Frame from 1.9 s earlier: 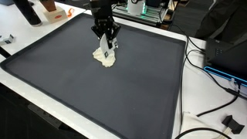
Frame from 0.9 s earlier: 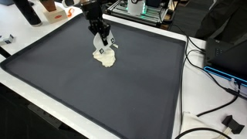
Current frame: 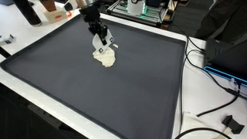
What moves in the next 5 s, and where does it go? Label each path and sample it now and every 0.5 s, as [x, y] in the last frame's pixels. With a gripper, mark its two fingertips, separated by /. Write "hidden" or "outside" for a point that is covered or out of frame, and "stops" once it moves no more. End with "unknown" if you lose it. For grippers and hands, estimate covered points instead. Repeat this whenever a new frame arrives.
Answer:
white dough scraper: [103, 41] [102, 41] [103, 39] [105, 38] [107, 36] [109, 34] [110, 33] [111, 32] [109, 42] [106, 53] [104, 61]
gripper: [105, 45]/[105, 45] [104, 44]/[104, 45] [104, 43]/[105, 44] [106, 41]/[106, 41] [108, 39]/[109, 39] [110, 36]/[111, 36] [112, 35]/[113, 35] [112, 35]/[113, 36] [110, 47]/[111, 47] [106, 56]/[106, 56] [106, 62]/[107, 62]

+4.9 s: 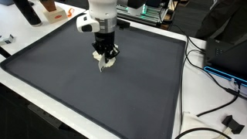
white dough scraper: [104, 61] [104, 61] [105, 60] [106, 57] [108, 54] [110, 50] [112, 47] [111, 48] [108, 53] stops
flattened white dough: [105, 56] [105, 56] [105, 56] [105, 55] [106, 52] [107, 50] [107, 48] [106, 48] [104, 51] stops
gripper: [106, 62]/[107, 62] [106, 62]/[107, 63] [107, 62]/[107, 62] [109, 58]/[109, 59] [111, 55]/[111, 55] [113, 51]/[113, 51] [114, 48]/[114, 48] [113, 49]/[113, 49] [110, 54]/[111, 54] [107, 58]/[108, 58] [108, 56]/[108, 57]

